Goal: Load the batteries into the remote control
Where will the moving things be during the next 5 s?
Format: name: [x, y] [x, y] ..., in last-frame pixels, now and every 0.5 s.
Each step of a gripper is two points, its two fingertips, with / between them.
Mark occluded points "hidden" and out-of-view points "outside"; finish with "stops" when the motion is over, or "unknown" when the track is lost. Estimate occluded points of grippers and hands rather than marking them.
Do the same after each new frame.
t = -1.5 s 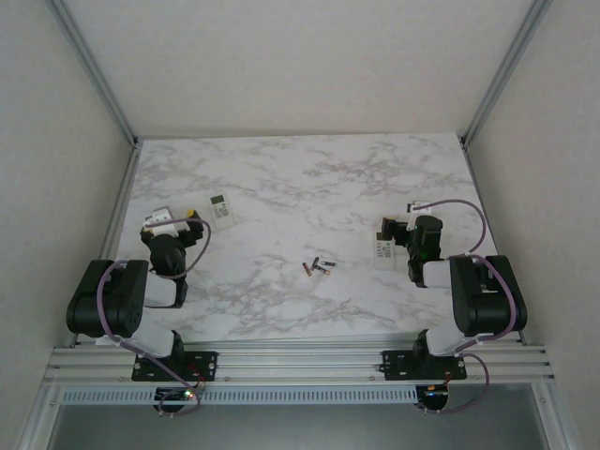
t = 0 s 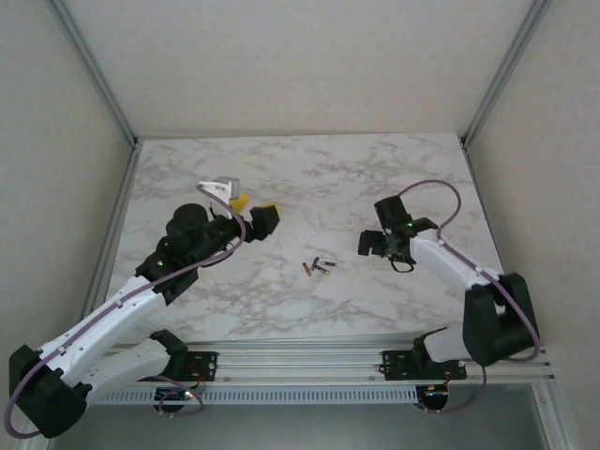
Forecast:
white remote control: [383, 250] [365, 243] [346, 235] [332, 231] [323, 229] [316, 222] [315, 215] [325, 192] [308, 180] stops
white battery cover: hidden hidden hidden hidden hidden hidden hidden [336, 198] [319, 199] stops
robot's left gripper: [247, 196]/[275, 202] [257, 215]/[285, 220] [291, 205]/[314, 200] [322, 219]/[333, 215] [317, 217]/[321, 214] [299, 214]/[303, 211] [296, 211]/[299, 207] [264, 185]/[288, 167] [287, 163]/[290, 152] [298, 158]/[298, 156] [294, 166]/[296, 165]
robot's right gripper: [367, 247]/[400, 253] [367, 255]/[386, 258] [343, 235]/[357, 236] [323, 249]/[336, 246] [317, 251]/[337, 240] [311, 250]/[324, 232] [312, 232]/[314, 229] [337, 202]/[341, 201] [321, 185]/[321, 187] [314, 180]/[316, 186] [316, 198]/[322, 209]

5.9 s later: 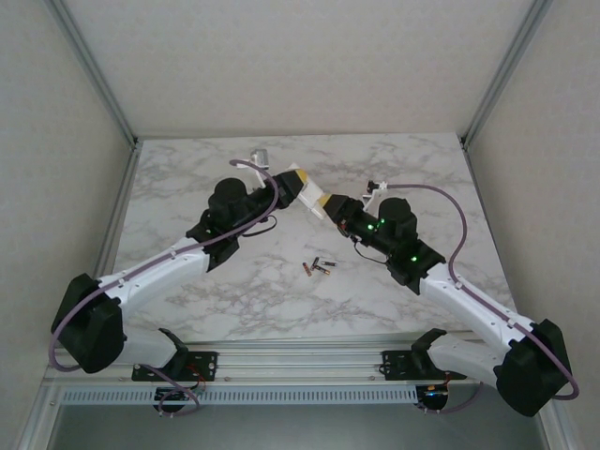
white remote control: [309, 191] [323, 185] [333, 182] stops
white battery cover: [320, 209] [333, 202] [343, 197] [344, 195] [342, 194] [339, 196] stops
robot's left gripper: [300, 174]/[303, 173] [311, 169]/[314, 167] [325, 164]/[327, 162] [327, 164]/[329, 163] [327, 165]/[329, 164] [325, 168]/[328, 167] [324, 169]/[328, 168] [319, 164]/[322, 163] [322, 166]/[325, 165] [325, 165]/[329, 164] [327, 167]/[331, 167]
robot's right gripper: [323, 201]/[326, 207] [335, 205]/[338, 209] [347, 200]/[354, 216] [339, 195]/[346, 212] [337, 194]/[344, 210] [336, 198]/[341, 210] [337, 201]/[340, 208] [340, 207]/[345, 216] [340, 200]/[347, 217] [335, 198]/[342, 215] [335, 196]/[340, 209]

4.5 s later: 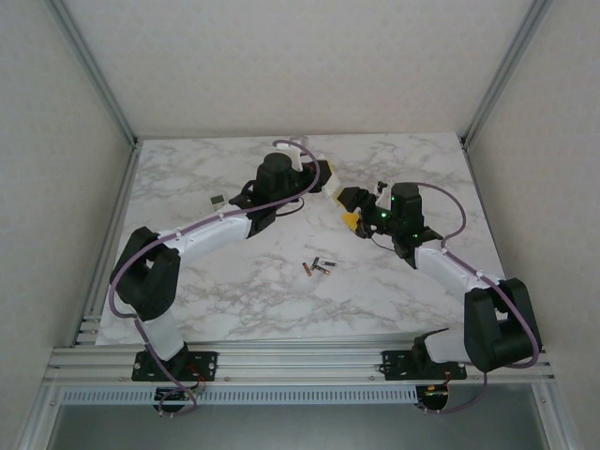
white remote control: [330, 180] [331, 183] [331, 186] [331, 186] [332, 187] [332, 189] [332, 193] [331, 201] [331, 206] [330, 204] [327, 200]
white battery cover: [337, 196] [337, 199] [337, 201] [336, 201] [336, 201] [337, 202] [337, 207] [337, 216] [337, 221] [335, 219] [334, 217]
robot's left gripper: [325, 165]/[329, 164] [327, 167]/[331, 167] [326, 168]/[330, 168] [322, 166]/[326, 166] [326, 171]/[330, 171] [329, 171]/[332, 171] [329, 170]/[333, 169] [327, 184]/[331, 184] [329, 185]/[332, 185] [330, 187]/[333, 187] [325, 182]/[328, 182]
robot's right gripper: [335, 198]/[342, 215] [335, 196]/[340, 209] [334, 200]/[338, 209] [349, 219]/[352, 227] [343, 201]/[351, 218] [334, 201]/[341, 219] [334, 203]/[340, 218] [345, 220]/[349, 231] [336, 224]/[361, 217] [327, 226]/[344, 213] [327, 220]/[339, 211]

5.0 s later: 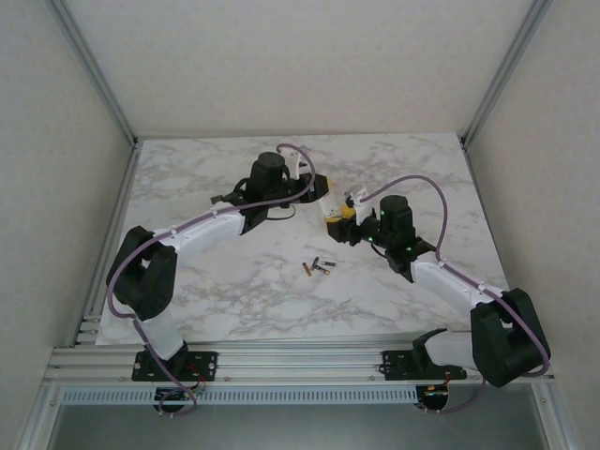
white remote control: [327, 200] [304, 173] [302, 191] [300, 208] [298, 226] stops
white battery cover: [334, 217] [357, 224] [365, 229] [373, 235] [381, 240] [381, 240] [381, 240] hidden hidden hidden hidden
robot's left gripper: [325, 182]/[328, 182] [300, 157]/[302, 156] [318, 181]/[321, 180] [287, 202]/[290, 199] [281, 229]/[289, 213] [260, 202]/[282, 186] [253, 175]/[283, 174] [246, 187]/[277, 190] [245, 182]/[277, 189] stops
robot's right gripper: [327, 220]/[339, 211] [347, 229]/[360, 226] [370, 234]/[384, 239] [381, 223]/[405, 240] [382, 231]/[406, 248] [354, 236]/[379, 247] [328, 251]/[347, 249] [330, 252]/[347, 265] [325, 260]/[332, 271] [326, 262]/[331, 270] [333, 247]/[335, 248]

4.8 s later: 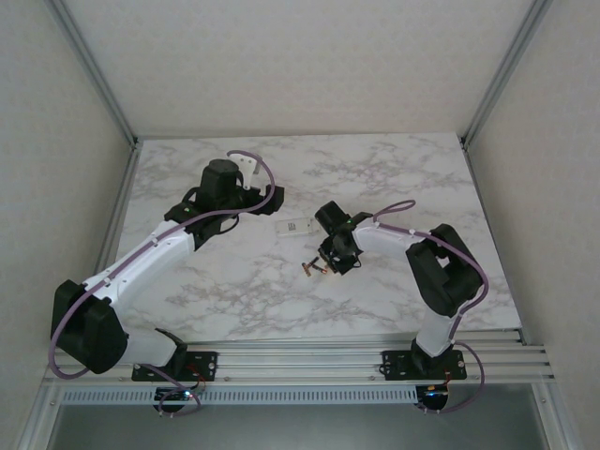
black battery: [329, 263] hidden hidden hidden hidden [313, 227] hidden hidden hidden hidden hidden
robot's left gripper: [246, 181]/[278, 189] [244, 181]/[277, 189] [244, 181]/[276, 189] [244, 181]/[277, 189] [249, 196]/[280, 193] [269, 230]/[288, 225] [275, 229]/[288, 226] stops
robot's right gripper: [329, 262]/[332, 266] [315, 220]/[317, 221] [315, 225]/[318, 225] [311, 227]/[317, 227] [311, 226]/[314, 226] [311, 224]/[316, 224] [312, 225]/[318, 226] [312, 228]/[315, 228] stops

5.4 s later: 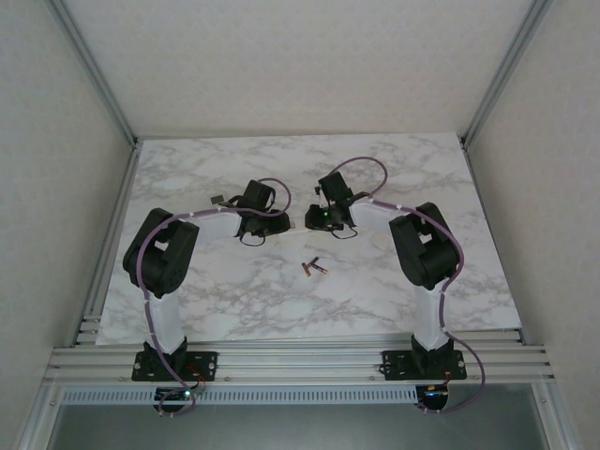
robot's left gripper: [275, 227]/[286, 225] [276, 227]/[286, 224] [275, 227]/[286, 224] [255, 209]/[282, 205] [226, 182]/[260, 186] [225, 178]/[259, 185] [225, 179]/[259, 186] stops
robot's right gripper: [309, 223]/[314, 224] [310, 213]/[315, 214] [312, 219]/[314, 219] [321, 226]/[332, 228] [319, 252]/[331, 257] [319, 250]/[330, 246] [312, 260]/[320, 256] [300, 260]/[308, 258] [312, 253]/[322, 255] [306, 246]/[316, 242] [308, 255]/[312, 242]

